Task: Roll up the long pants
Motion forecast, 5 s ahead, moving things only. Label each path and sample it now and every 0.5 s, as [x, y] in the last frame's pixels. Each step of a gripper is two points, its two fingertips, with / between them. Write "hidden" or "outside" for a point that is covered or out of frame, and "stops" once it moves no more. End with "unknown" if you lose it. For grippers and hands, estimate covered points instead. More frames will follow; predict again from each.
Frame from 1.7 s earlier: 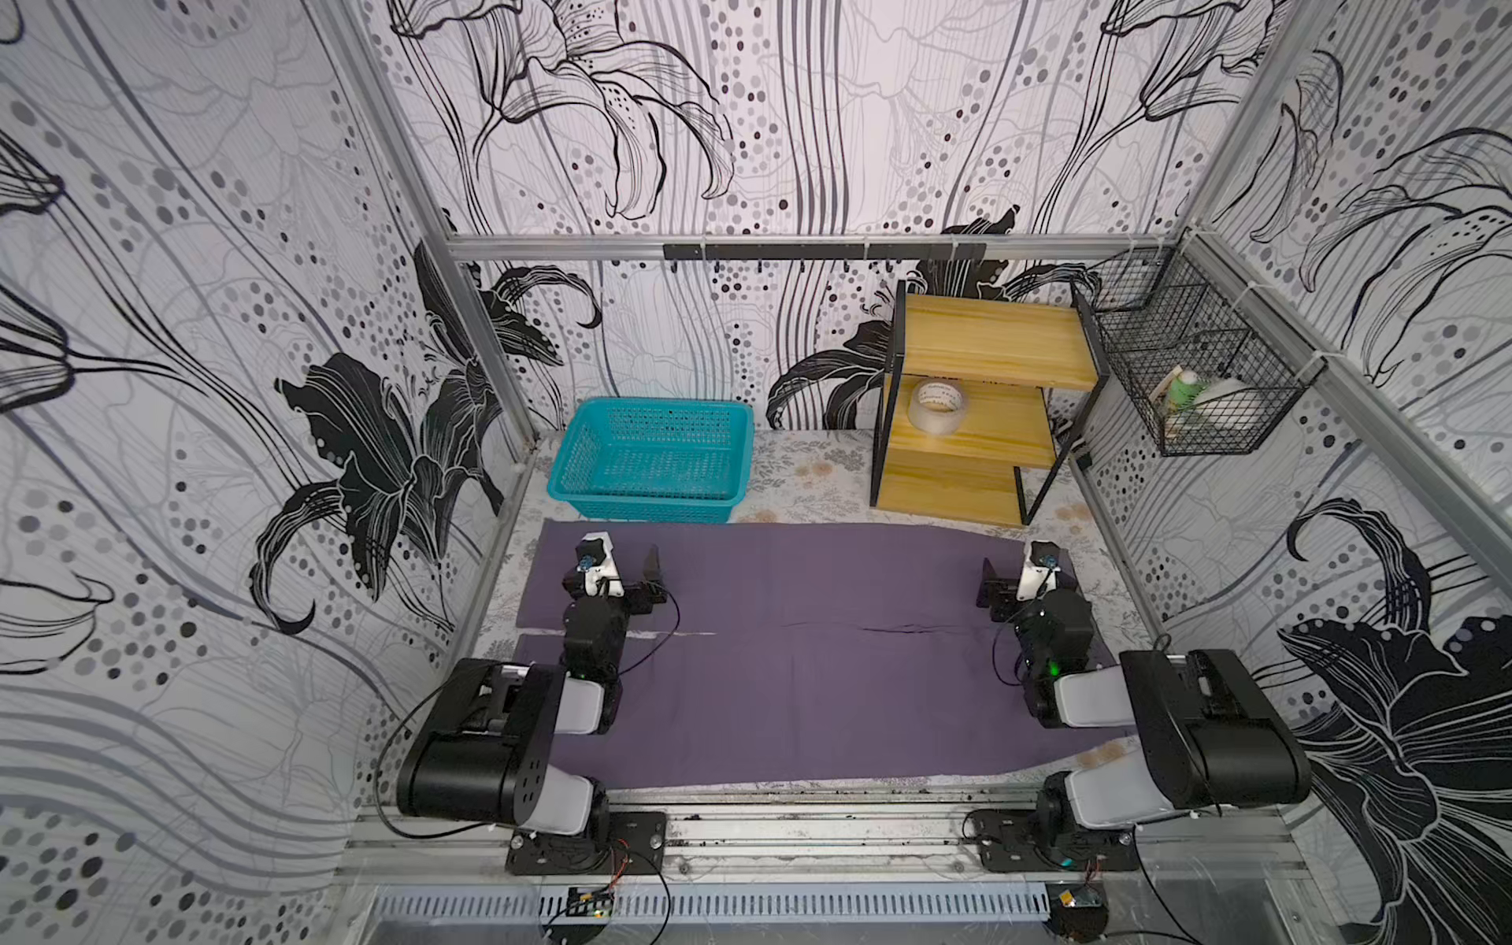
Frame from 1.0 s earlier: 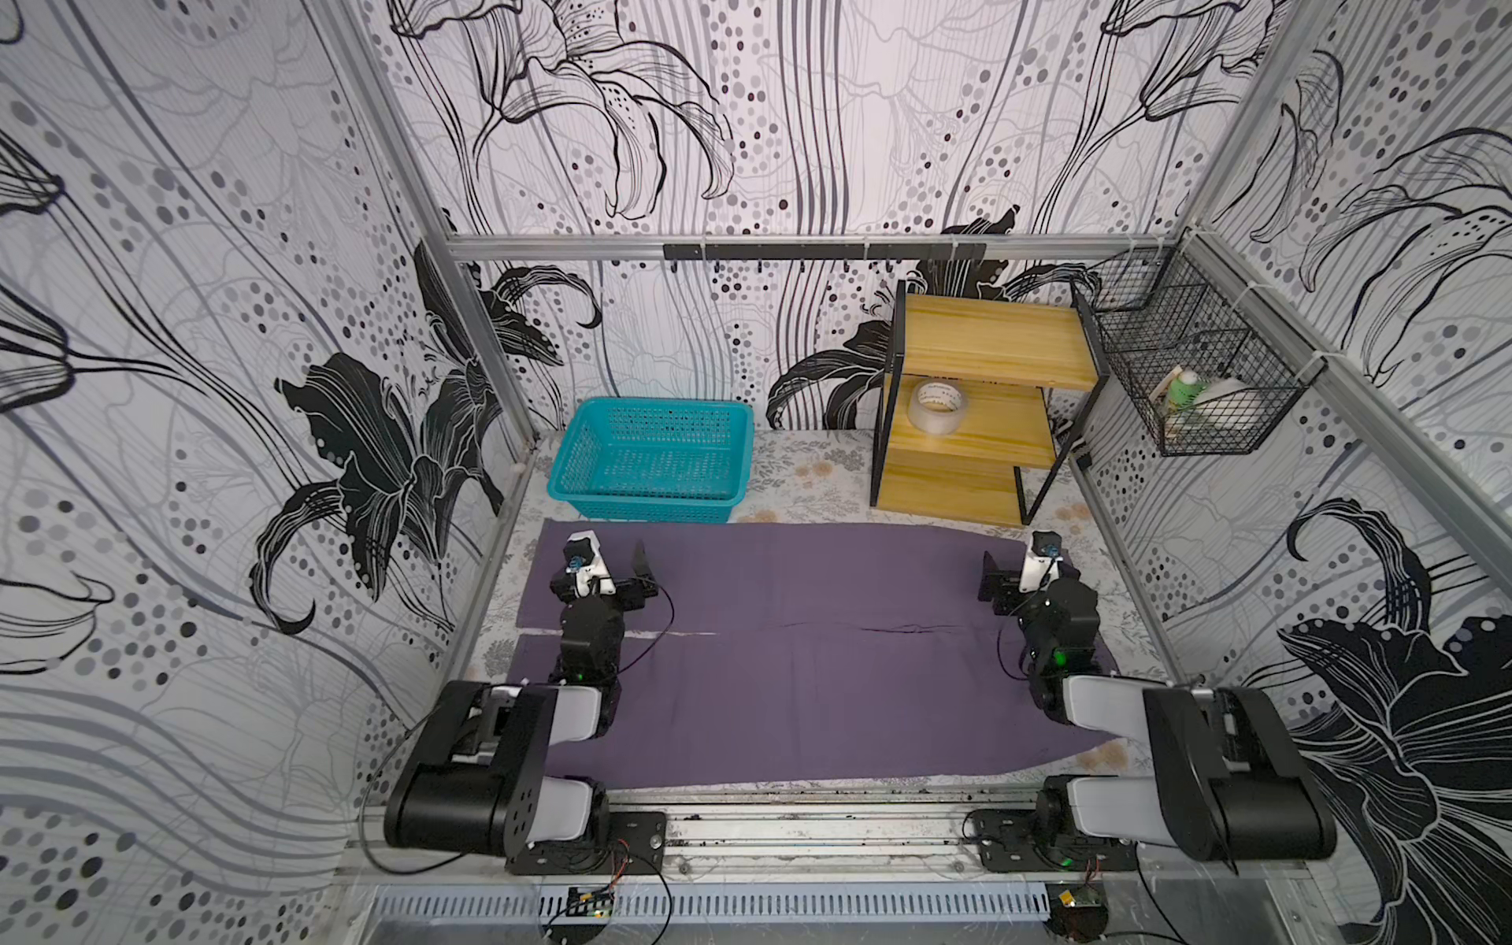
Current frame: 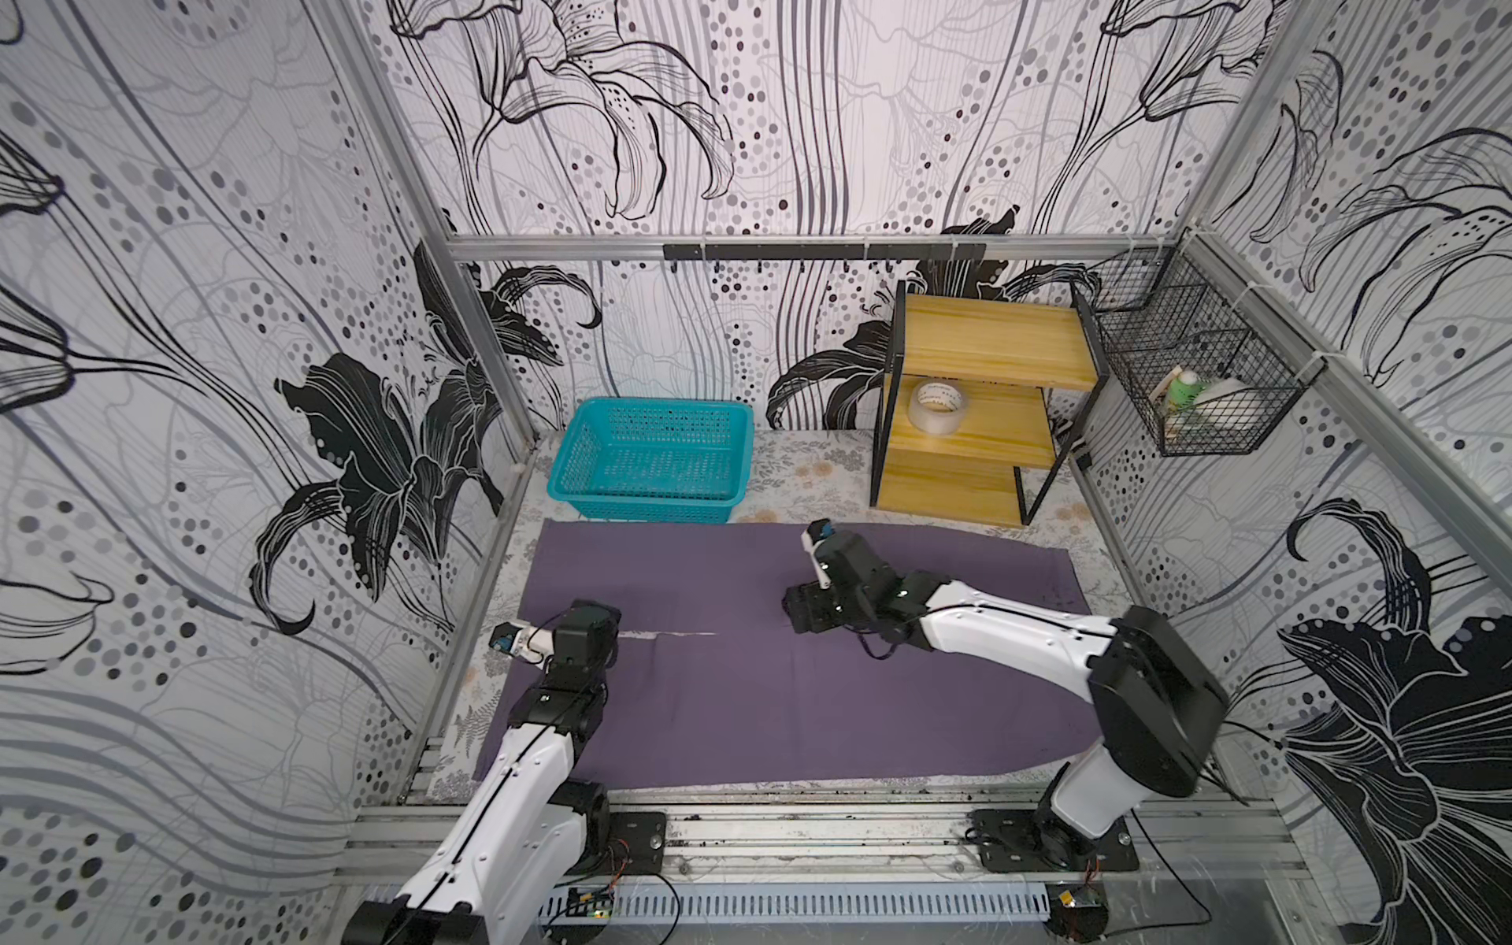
robot's left gripper: [570, 656]/[593, 603] [549, 707]/[565, 648] [523, 748]/[525, 689] [503, 759]/[499, 701] [511, 735]/[514, 685] [523, 695]/[532, 645] [517, 735]/[523, 686] [528, 774]/[533, 706] [522, 744]/[524, 725] [516, 740]/[519, 717] [523, 772]/[525, 723]
robot's right gripper: [787, 602]/[830, 590] [772, 635]/[814, 619] [788, 625]/[834, 615] [794, 625]/[841, 617] [793, 624]/[841, 616] [792, 624]/[840, 616] [790, 623]/[837, 615] [790, 623]/[837, 615] [792, 623]/[839, 616] [814, 621]/[864, 617] [815, 621]/[865, 618]

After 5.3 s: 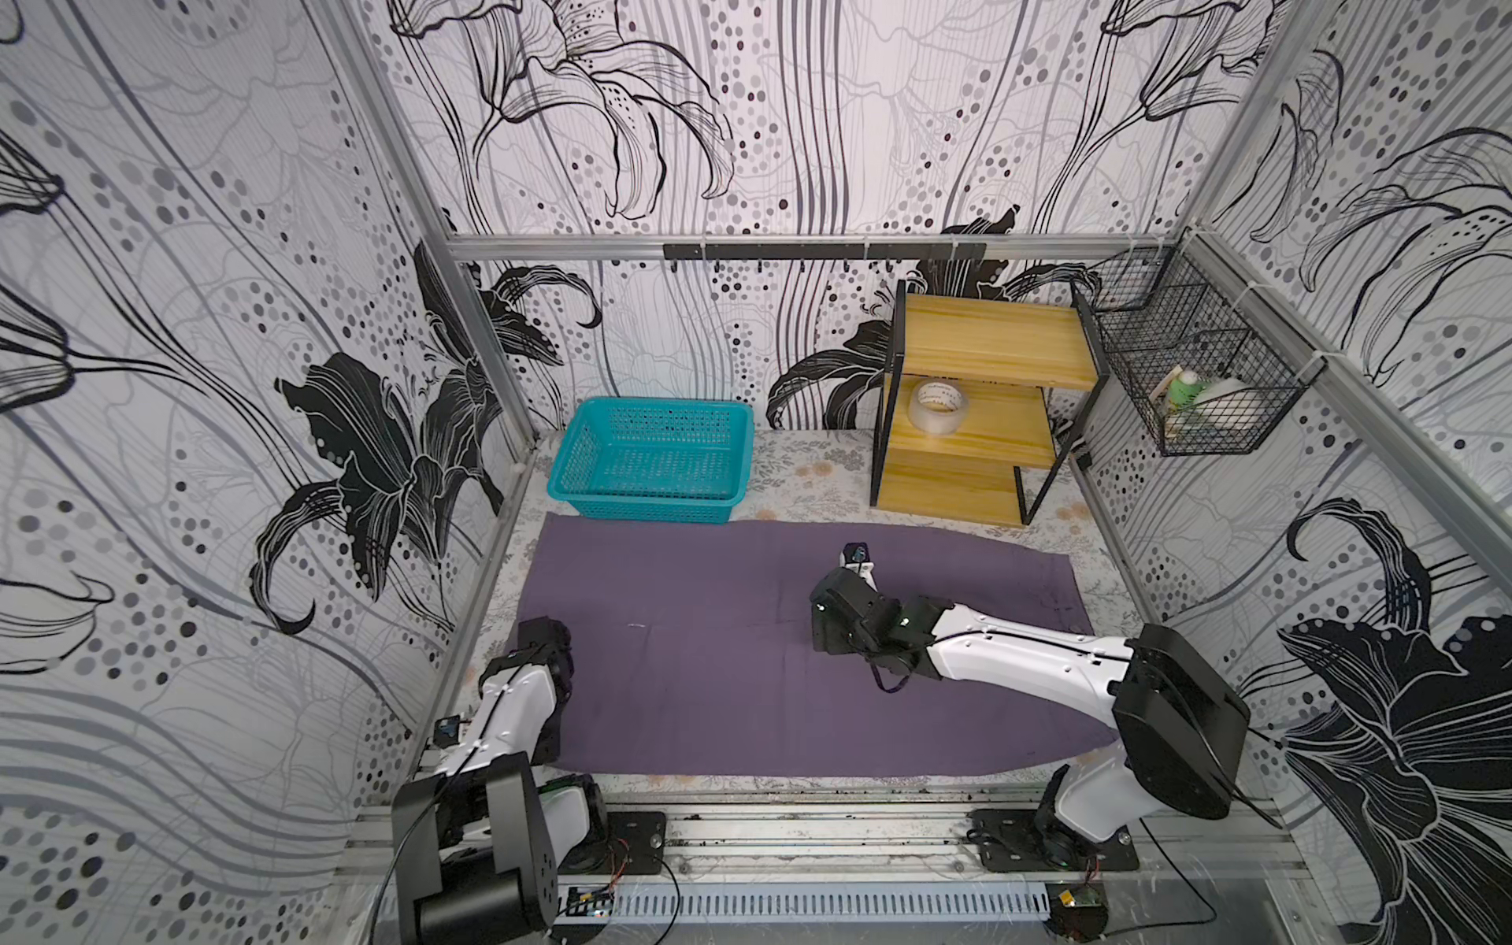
purple long pants: [798, 647] [803, 645] [806, 645] [806, 645] [806, 645] [806, 642] [808, 627] [808, 621] [817, 616] [827, 611] [834, 607]
robot's left gripper: [525, 760]/[526, 733] [523, 724]/[523, 724] [529, 703]/[529, 703] [533, 710]/[533, 710] [533, 709]/[533, 709] [531, 713]/[531, 712] [495, 699]/[495, 699] [489, 654]/[489, 654] [553, 521]/[553, 521] [572, 521]/[573, 519] [559, 523]/[577, 477]
robot's right gripper: [820, 619]/[871, 616] [892, 613]/[943, 629] [1029, 674]/[1058, 738] [1069, 672]/[1105, 731] [1086, 710]/[1110, 772] [1096, 726]/[1097, 728] [1142, 730]/[1143, 734] [1148, 700]/[1149, 704] [1116, 644]/[1117, 647] [1096, 611]/[1097, 614] [1097, 562]/[1116, 604]

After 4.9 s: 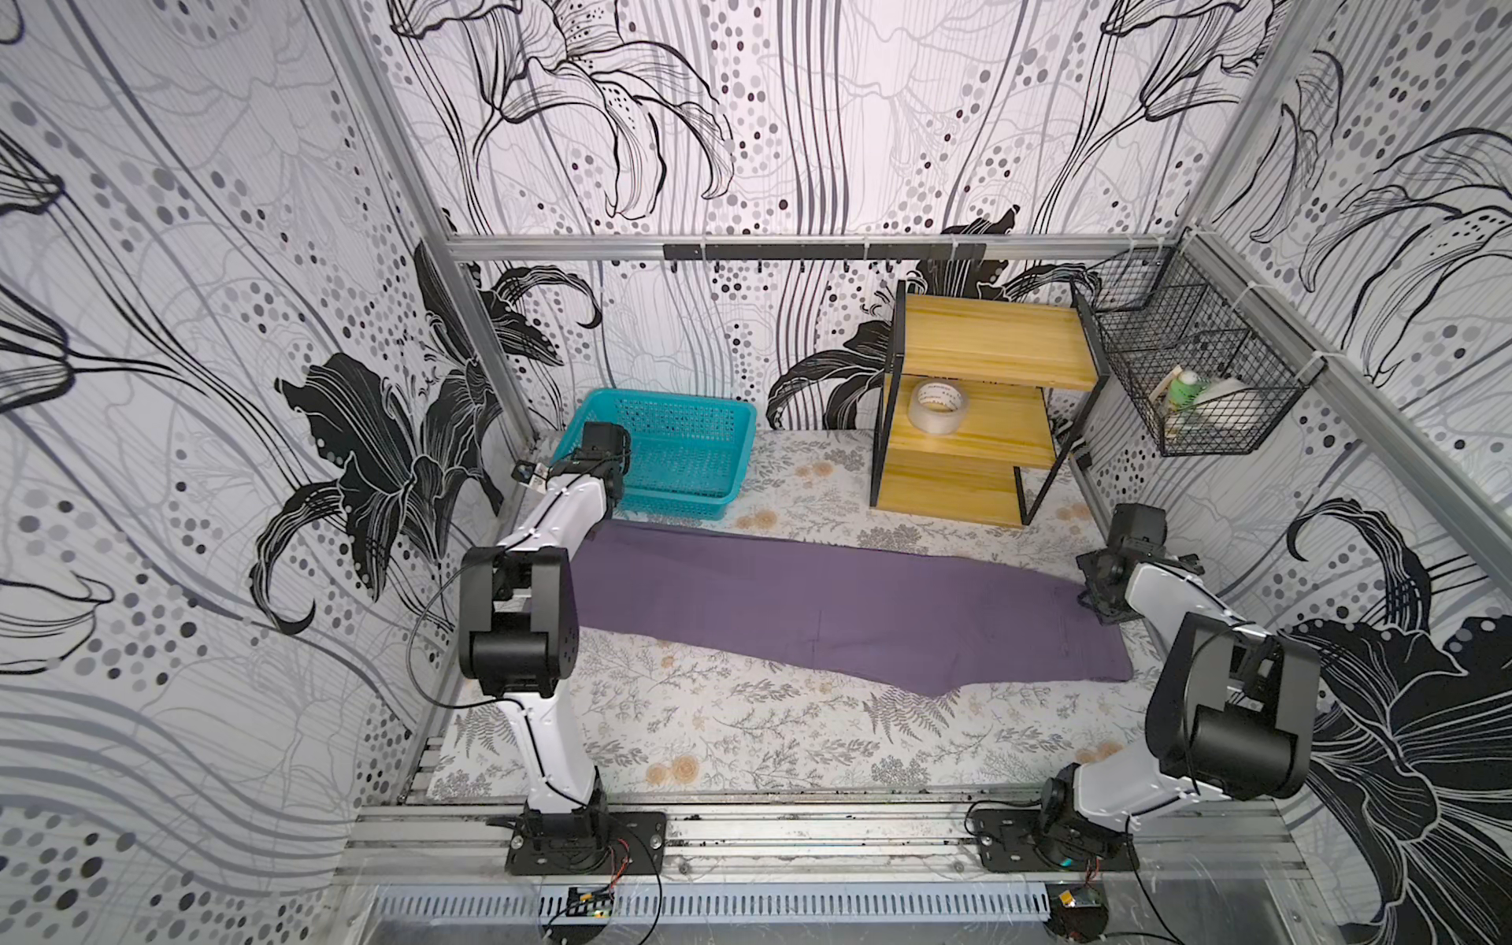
purple long pants: [834, 607] [834, 607] [834, 607] [834, 607] [834, 607] [822, 615] [803, 627] [803, 628] [803, 628] [803, 628] [816, 630]
robot's left gripper: [563, 523]/[580, 478] [534, 559]/[547, 514] [534, 634]/[551, 588] [536, 617]/[552, 579] [535, 629]/[546, 601] [529, 618]/[530, 615] [488, 676]/[488, 673] [492, 676]/[492, 673] [500, 681]/[500, 678] [496, 681]/[497, 678] [481, 616]/[482, 613]
robot's right gripper: [1097, 570]/[1112, 607] [1028, 524]/[1066, 559] [933, 580]/[978, 599] [926, 562]/[970, 579] [930, 561]/[975, 578] [939, 557]/[985, 575] [973, 615]/[1014, 643] [1011, 626]/[1037, 652] [972, 577]/[1004, 600] [975, 595]/[1008, 617] [946, 543]/[981, 561]

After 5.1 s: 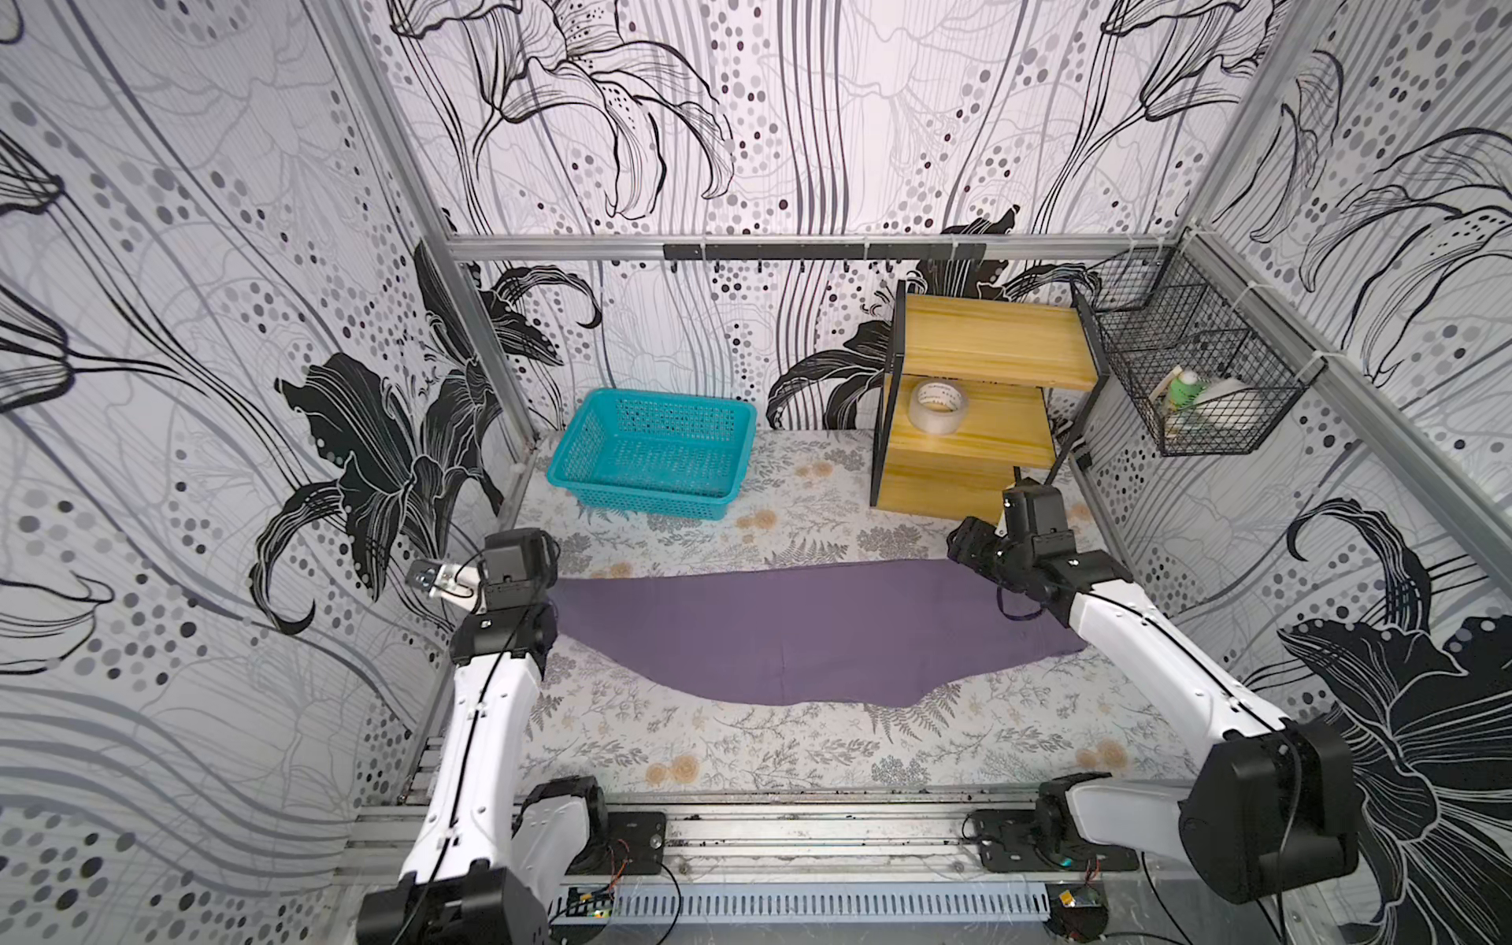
purple long pants: [820, 631] [865, 628] [902, 627] [911, 629] [909, 631] [907, 633] [907, 633] [895, 634] [836, 639] [801, 643] [801, 643]
robot's left gripper: [497, 585]/[499, 582] [691, 479]/[693, 476] [920, 493]/[923, 491] [959, 544]/[1011, 514] [780, 572]/[817, 549] [781, 674]/[802, 654] [759, 691]/[791, 656] [776, 686]/[782, 681] [674, 664]/[677, 661] [629, 658]/[653, 634] [680, 659]/[689, 649]
robot's right gripper: [950, 537]/[985, 556] [988, 508]/[1025, 530] [1044, 493]/[1085, 517] [1056, 499]/[1103, 526] [1013, 529]/[1058, 552] [998, 538]/[1040, 560] [997, 543]/[1039, 565] [996, 544]/[1038, 566] [960, 577]/[998, 597] [905, 603]/[934, 618] [896, 610]/[917, 622]

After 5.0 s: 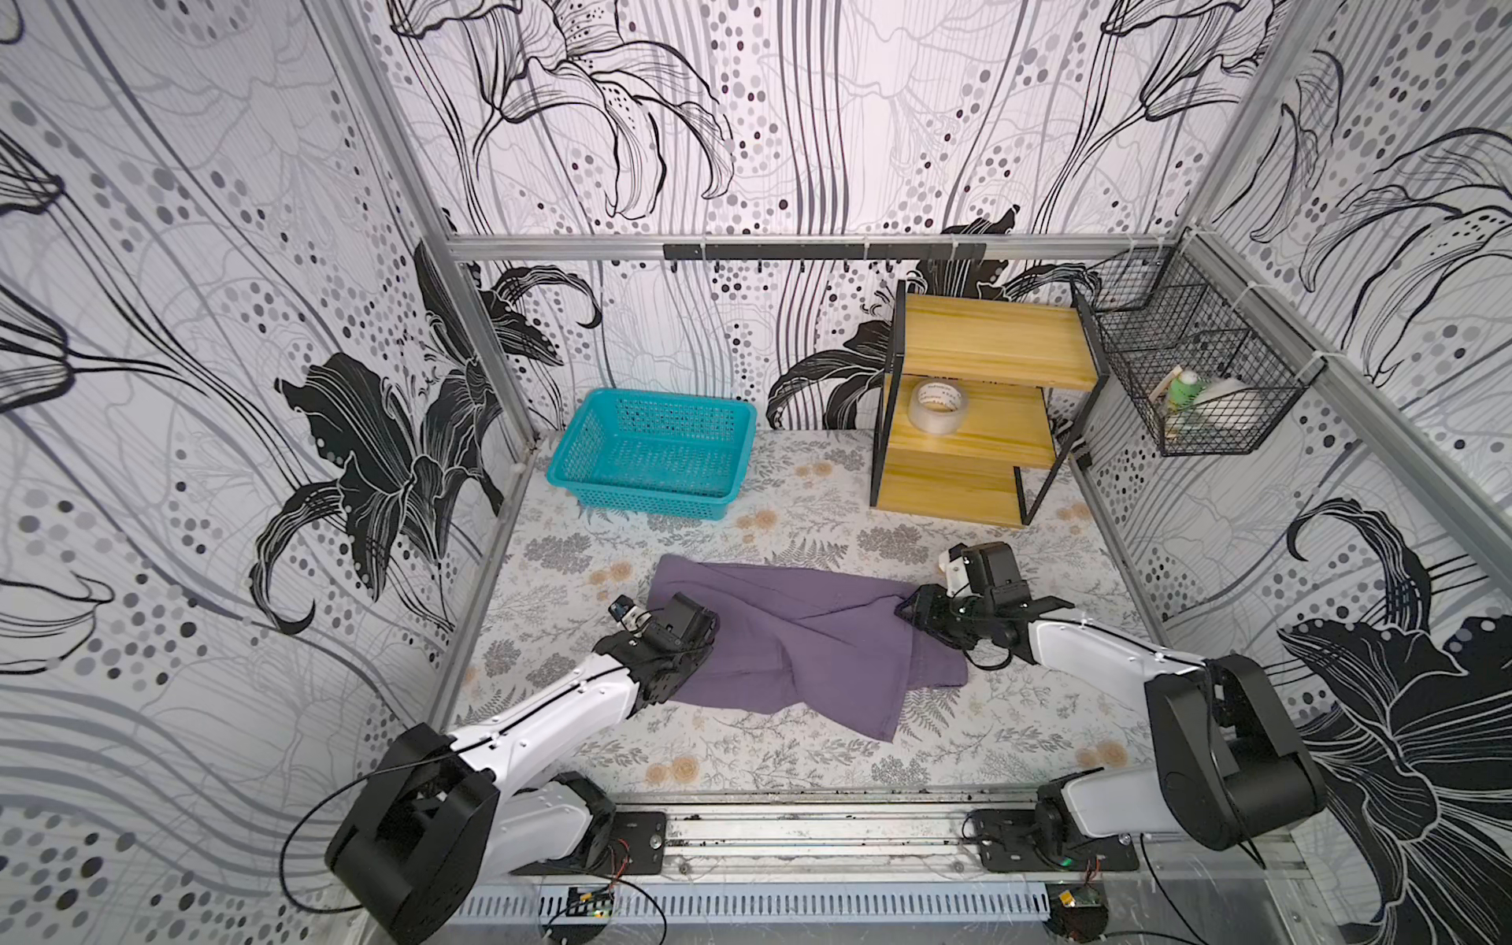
purple long pants: [801, 643] [801, 643] [808, 636] [812, 632] [816, 629] [820, 626] stops
robot's right gripper: [896, 610]/[917, 622] [891, 620]/[901, 625] [913, 601]/[916, 602] [931, 561]/[934, 562] [929, 563]/[945, 567] [942, 584]/[978, 599] [919, 655]/[946, 679] [918, 650]/[931, 664] [927, 652]/[931, 656] [941, 607]/[946, 610] [965, 623]/[970, 627]

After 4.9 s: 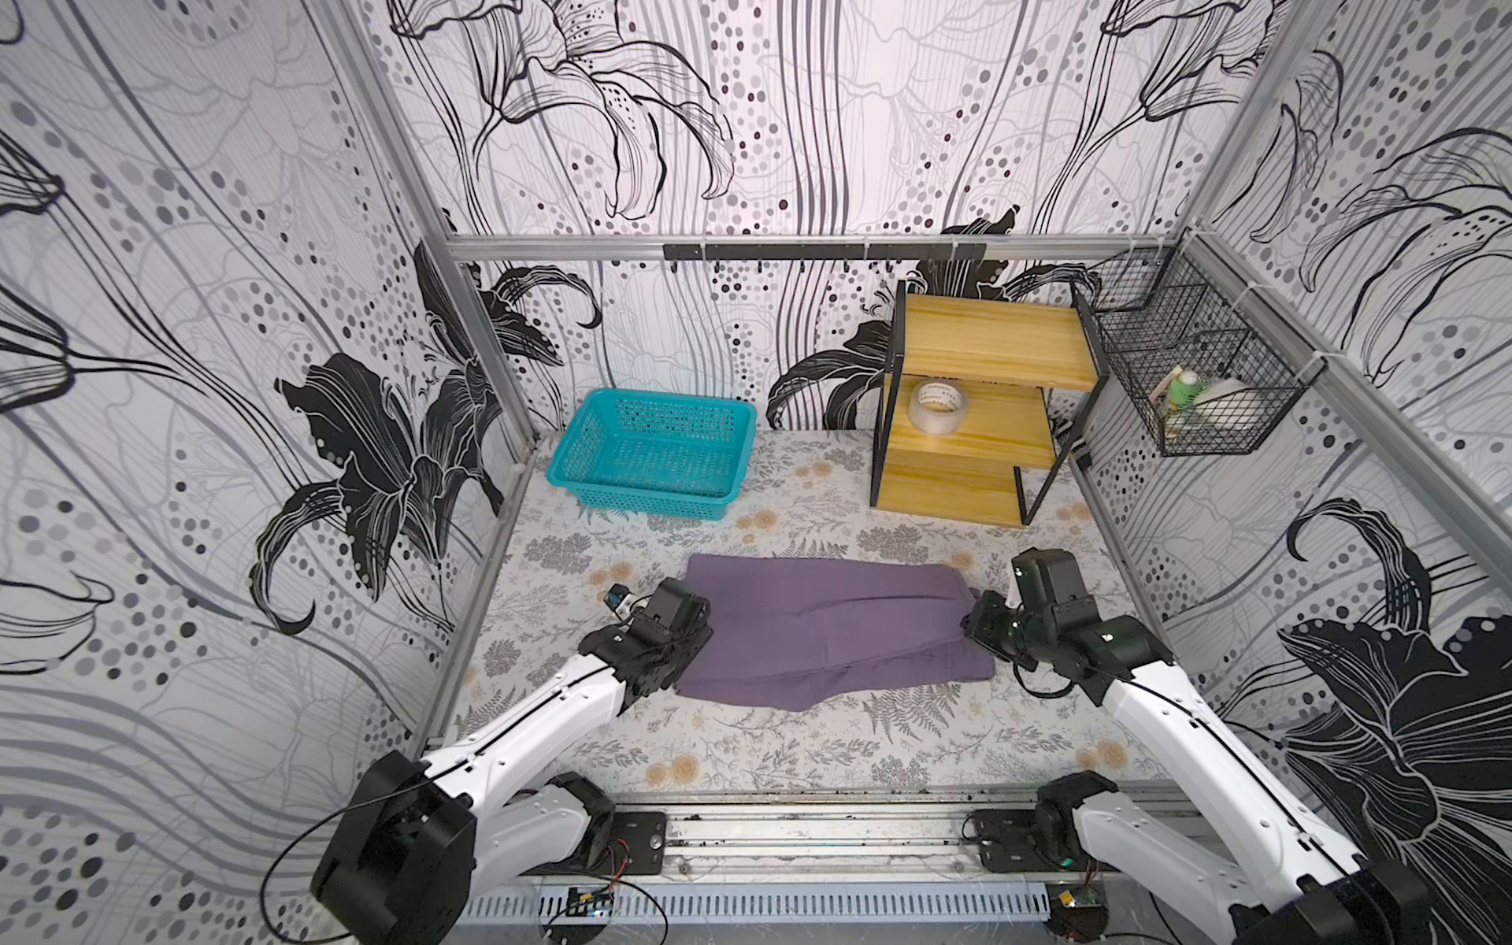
robot's left gripper: [679, 646]/[698, 624] [673, 649]/[694, 626] [670, 683]/[698, 660] [692, 689]/[718, 672] [710, 679]/[717, 675] [657, 669]/[660, 667] [624, 676]/[660, 643] [631, 665]/[666, 631] stops
robot's right gripper: [963, 622]/[968, 626] [978, 605]/[984, 608] [997, 668]/[1025, 682] [1004, 627]/[1047, 653] [997, 624]/[1037, 648] [968, 615]/[1007, 635] [942, 635]/[966, 647] [937, 647]/[949, 653] [947, 647]/[949, 647] [955, 629]/[957, 630] [974, 595]/[976, 596]

